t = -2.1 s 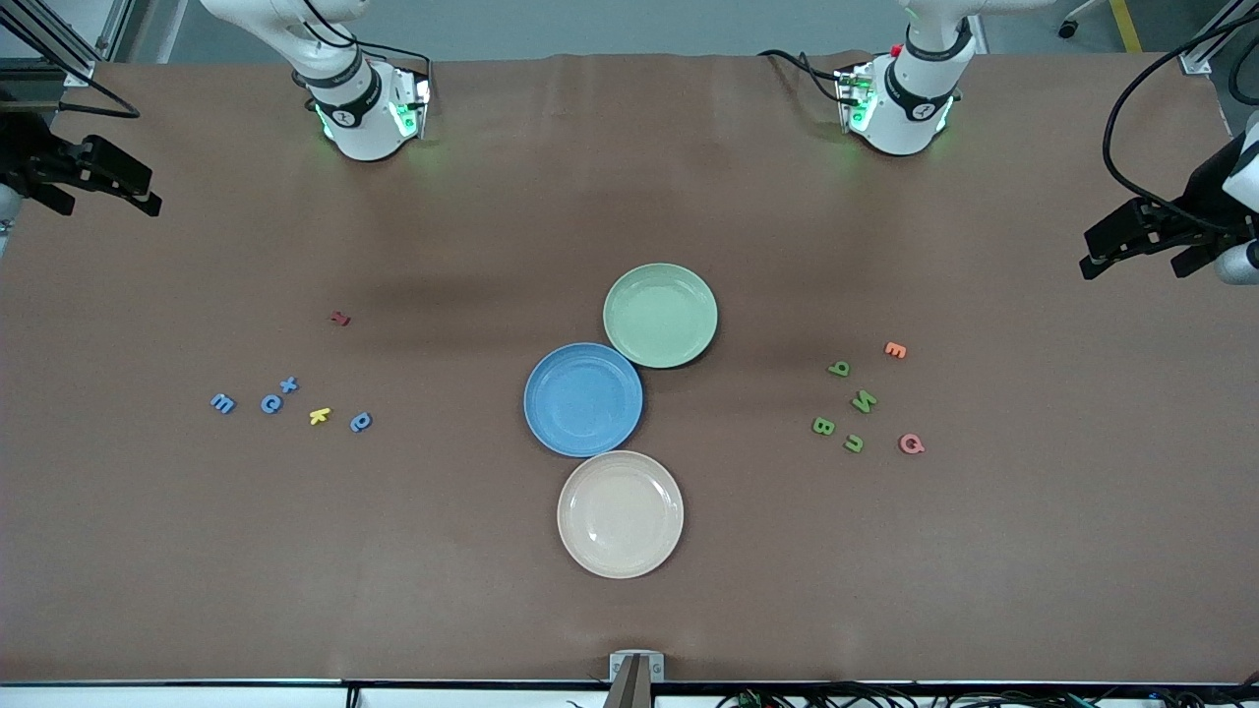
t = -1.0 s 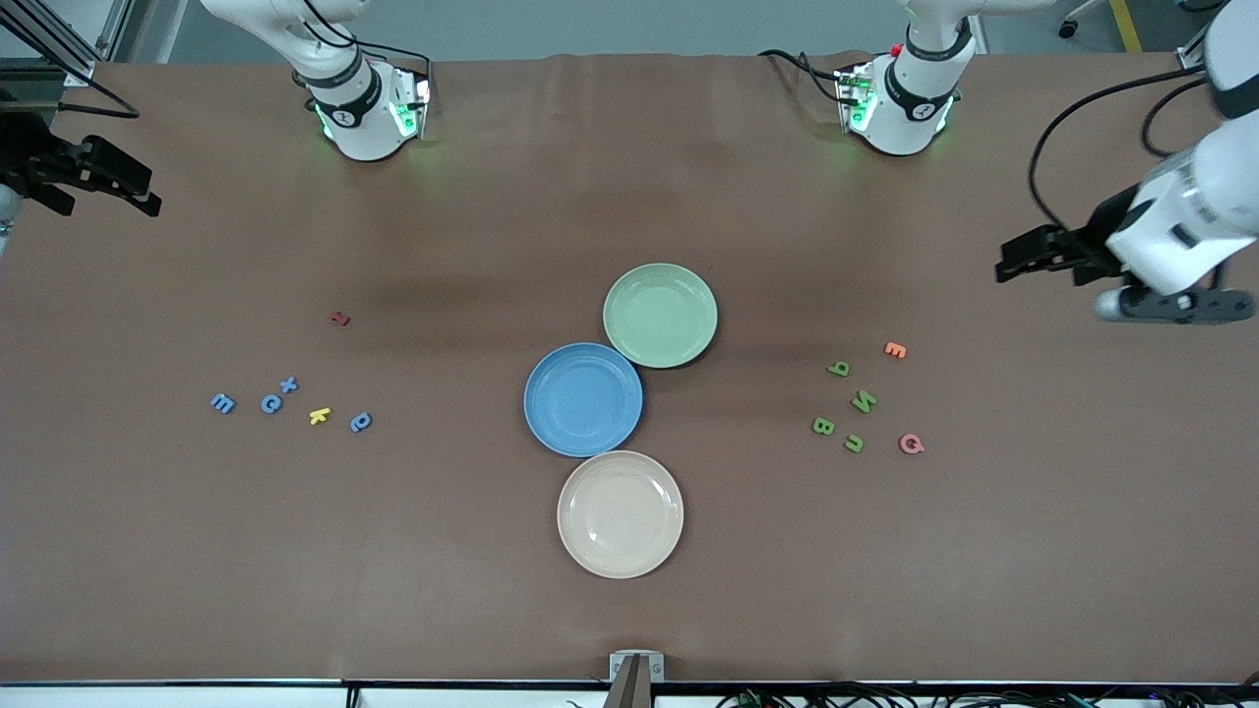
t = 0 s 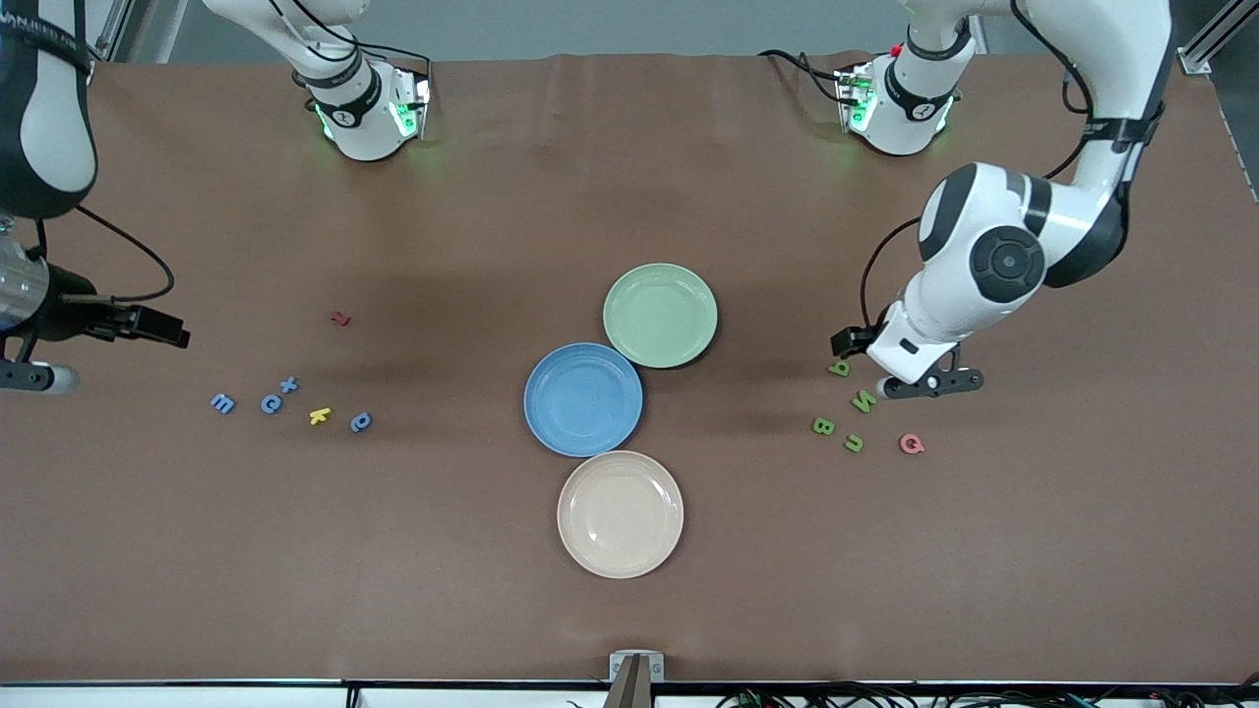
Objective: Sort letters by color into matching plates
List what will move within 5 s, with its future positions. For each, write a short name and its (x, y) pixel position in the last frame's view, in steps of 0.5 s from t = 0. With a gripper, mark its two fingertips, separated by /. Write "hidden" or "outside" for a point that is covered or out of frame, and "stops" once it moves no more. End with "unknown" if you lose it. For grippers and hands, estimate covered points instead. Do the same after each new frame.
robot's left gripper: (844, 352)/(901, 345) (831, 358)/(879, 353) (824, 369)/(863, 366) (822, 369)/(858, 367) (827, 368)/(854, 367) (830, 369)/(850, 367) (823, 361)/(844, 360) (736, 319)/(757, 315) (670, 292)/(690, 289) (650, 282)/(670, 279) (641, 288)/(677, 283)
robot's right gripper: (119, 336)/(186, 342) (161, 380)/(214, 388) (225, 393)/(261, 399) (245, 396)/(277, 402) (252, 399)/(283, 404) (255, 399)/(284, 404) (261, 402)/(279, 405) (249, 399)/(267, 403) (351, 381)/(371, 388) (478, 379)/(495, 388) (528, 379)/(545, 389)

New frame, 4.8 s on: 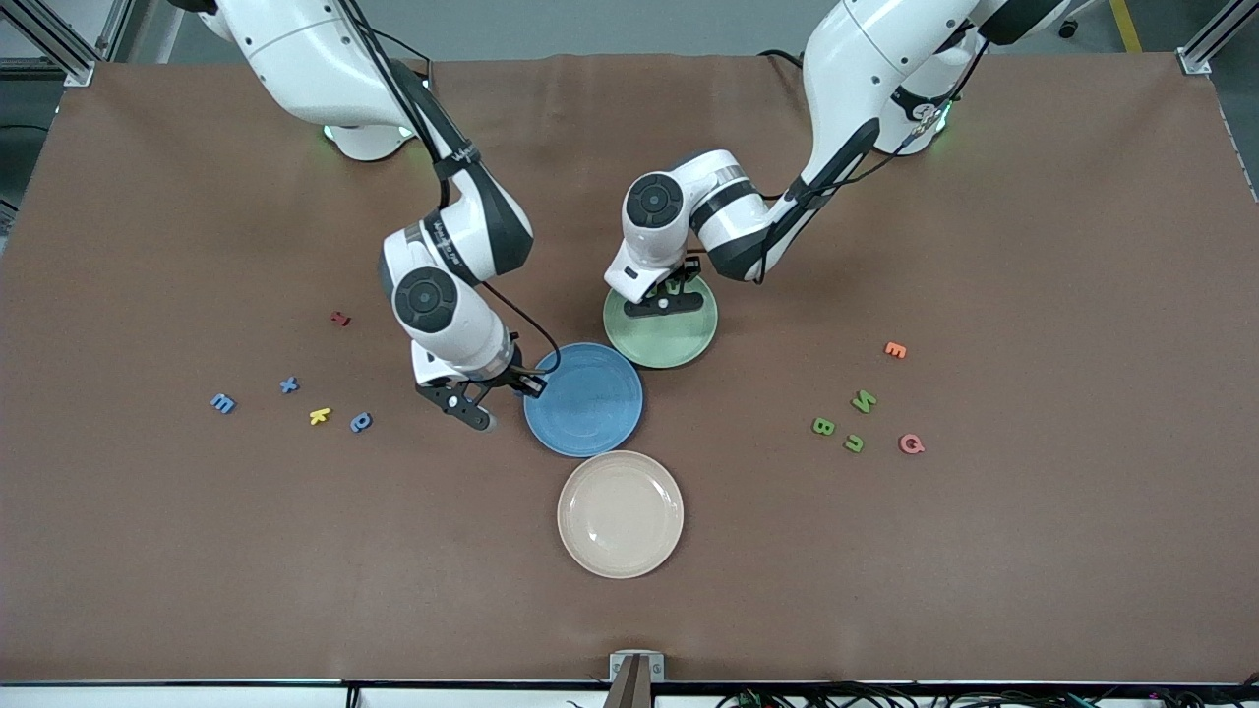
robot's left gripper: (647, 285)/(671, 282) (652, 311)/(701, 302) (718, 356)/(769, 345) (796, 403)/(846, 390) (802, 419)/(846, 406) (802, 429)/(839, 417) (805, 430)/(838, 419) (809, 429)/(833, 421) (812, 428)/(831, 422) (792, 412)/(811, 405) (724, 359)/(743, 353)
robot's right gripper: (515, 380)/(532, 389) (541, 380)/(558, 390) (562, 378)/(578, 389) (594, 383)/(609, 395) (607, 385)/(621, 397) (607, 387)/(621, 398) (601, 383)/(625, 405) (582, 384)/(619, 416) (496, 395)/(544, 419) (369, 407)/(422, 420) (319, 421)/(368, 428)

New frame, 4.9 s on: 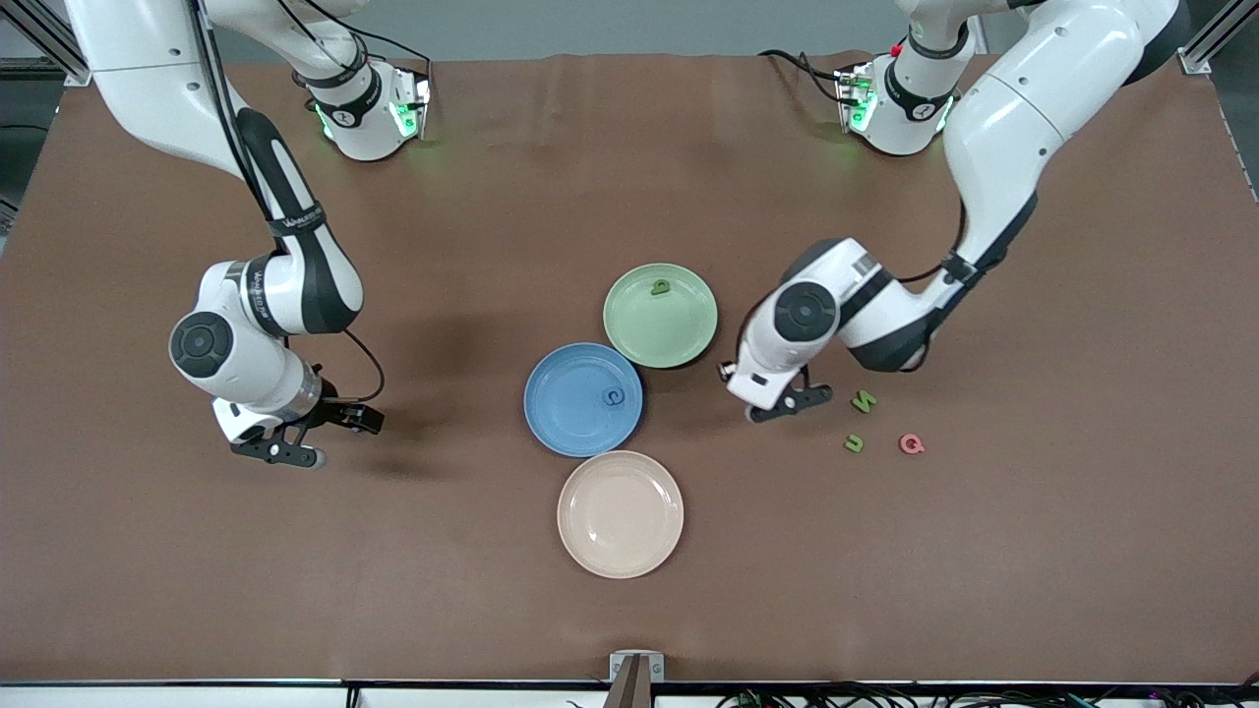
robot's left gripper: (741, 371)/(760, 364) (672, 316)/(691, 311) (671, 296)/(690, 291) (675, 296)/(700, 290) (675, 317)/(723, 305) (737, 361)/(787, 349) (805, 392)/(856, 384) (839, 407)/(888, 401) (842, 405)/(886, 399) (847, 400)/(887, 395) (850, 399)/(879, 396)
robot's right gripper: (324, 420)/(374, 428) (316, 423)/(364, 430) (339, 424)/(368, 428) (342, 424)/(370, 428) (343, 423)/(369, 427) (348, 423)/(365, 426) (351, 416)/(367, 419) (409, 406)/(425, 412) (500, 390)/(515, 399) (551, 389)/(566, 398) (572, 391)/(586, 401)

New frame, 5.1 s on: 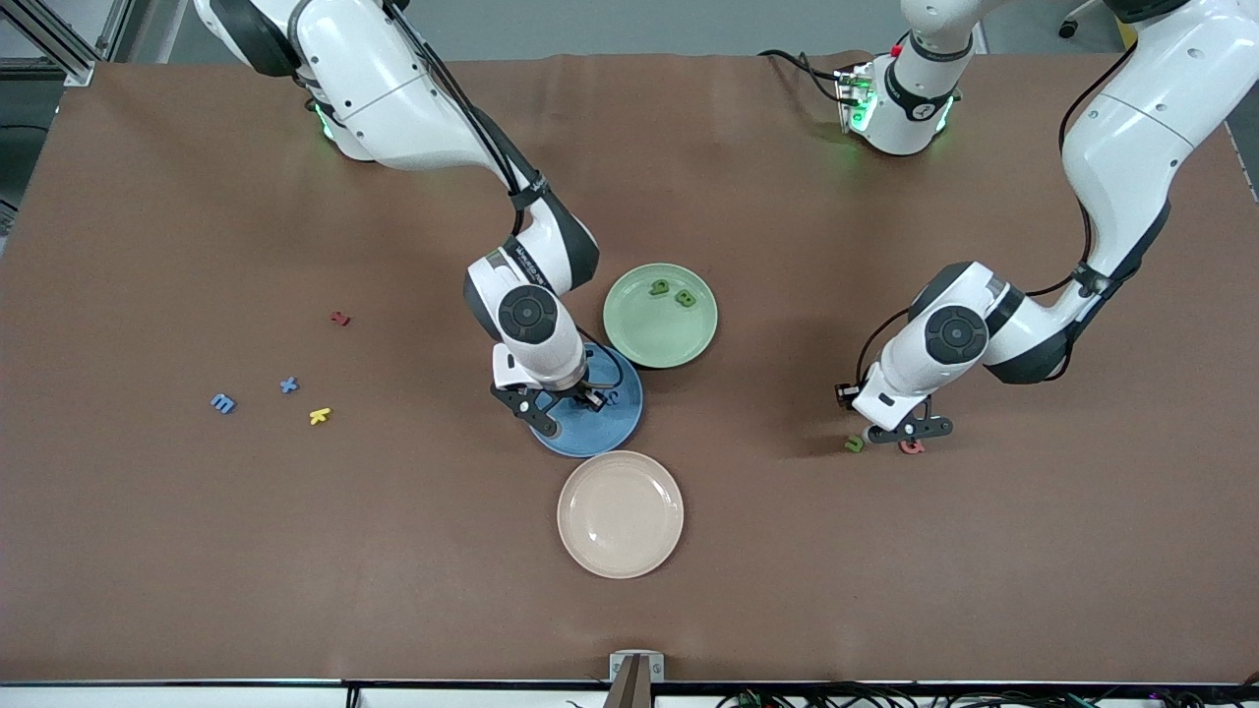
robot's left gripper: (852, 399)/(876, 396) (851, 399)/(874, 396) (815, 388)/(839, 385) (725, 348)/(749, 344) (661, 309)/(684, 304) (643, 308)/(665, 303) (632, 317)/(658, 312) (632, 341)/(676, 329) (694, 389)/(740, 376) (770, 415)/(817, 403) (823, 429)/(871, 418)
robot's right gripper: (573, 391)/(587, 401) (572, 391)/(589, 403) (560, 383)/(599, 412) (529, 395)/(570, 424) (446, 400)/(494, 423) (348, 396)/(399, 410) (283, 397)/(334, 403) (256, 393)/(307, 390) (254, 392)/(303, 384) (267, 390)/(307, 384) (273, 392)/(299, 387)

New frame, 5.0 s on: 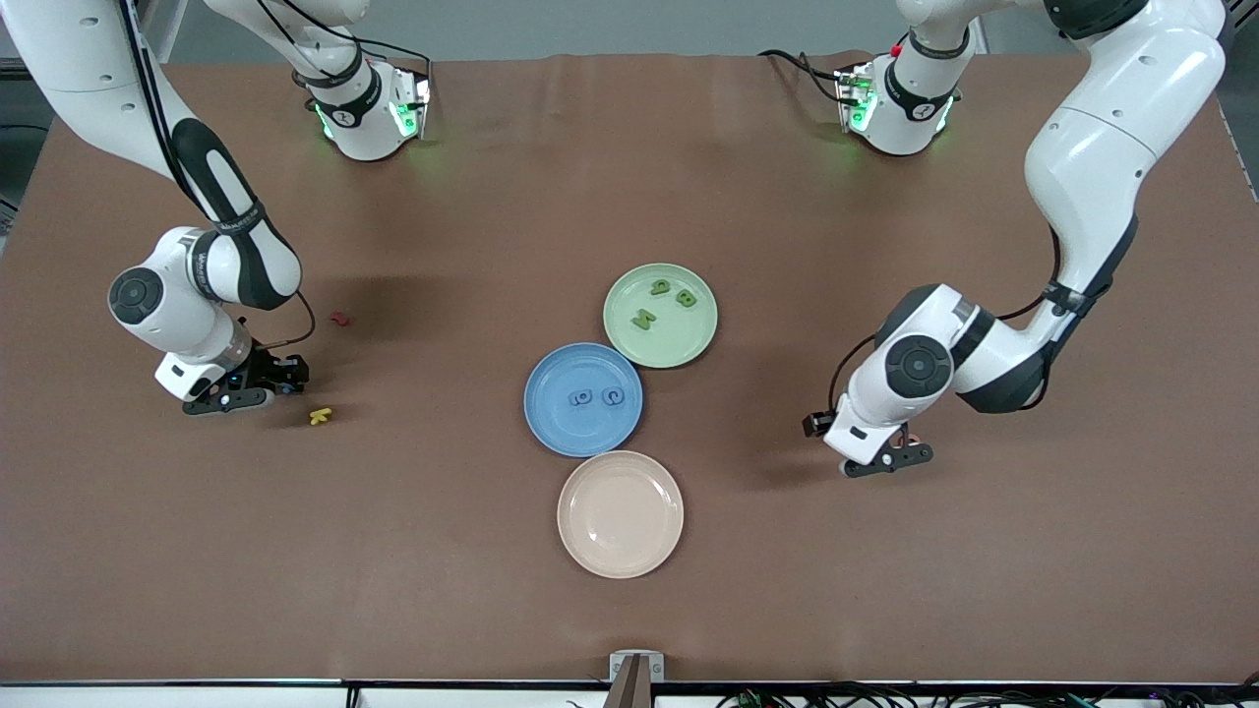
robot's left gripper: (821, 428)/(868, 417) (832, 439)/(879, 436) (833, 438)/(874, 435) (840, 440)/(872, 438) (846, 443)/(868, 442) (849, 444)/(866, 443) (832, 430)/(849, 428) (767, 386)/(784, 382) (688, 334)/(705, 330) (670, 315)/(687, 312) (667, 326)/(683, 323)
robot's right gripper: (272, 391)/(300, 387) (278, 391)/(292, 389) (283, 393)/(297, 391) (324, 381)/(339, 382) (445, 363)/(459, 368) (536, 360)/(548, 367) (582, 369)/(594, 377) (587, 369)/(599, 377) (582, 366)/(607, 383) (568, 371)/(610, 399) (509, 388)/(557, 411)

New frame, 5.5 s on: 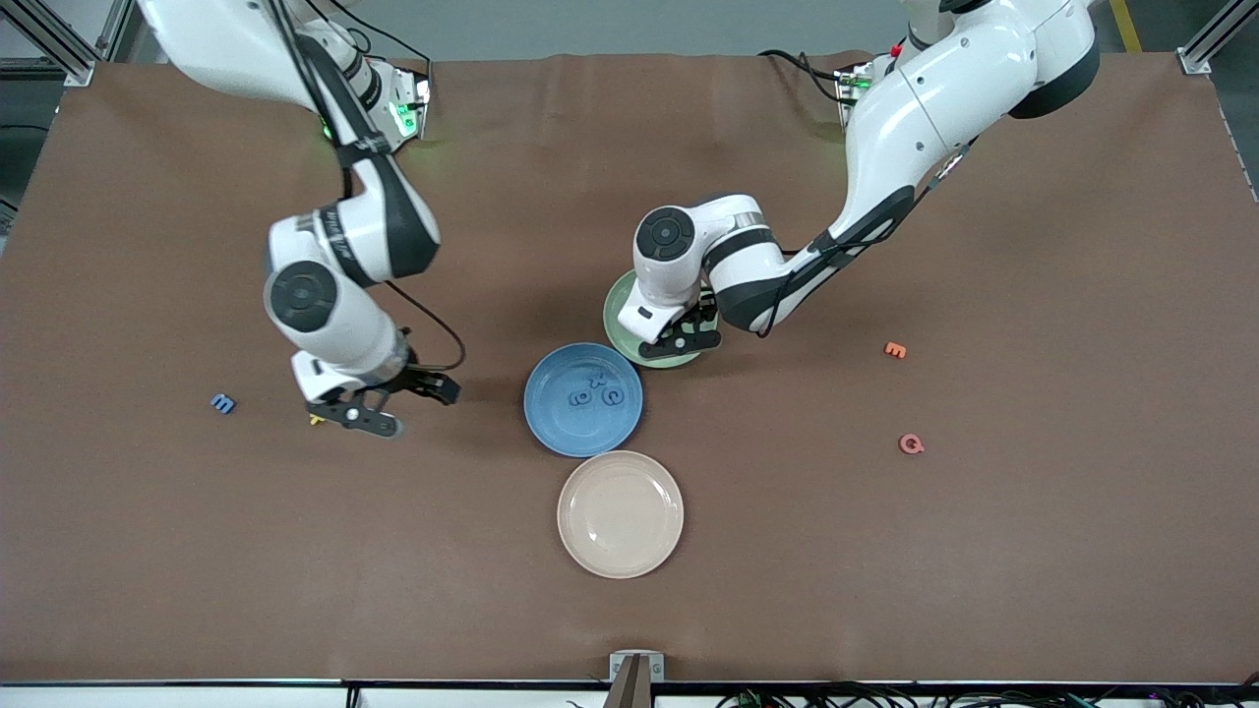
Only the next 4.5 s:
robot's left gripper: (657, 330)/(693, 323) (657, 341)/(706, 331) (672, 359)/(722, 350) (720, 381)/(772, 374) (798, 394)/(853, 388) (922, 384)/(981, 381) (1021, 367)/(1087, 362) (1083, 316)/(1155, 312) (1098, 301)/(1173, 298) (1094, 300)/(1171, 298)
robot's right gripper: (394, 383)/(447, 398) (274, 385)/(329, 388) (182, 396)/(238, 390) (202, 403)/(254, 395) (198, 405)/(249, 396) (198, 413)/(246, 399) (201, 415)/(243, 399) (204, 416)/(239, 401) (210, 414)/(231, 406) (213, 413)/(227, 407)

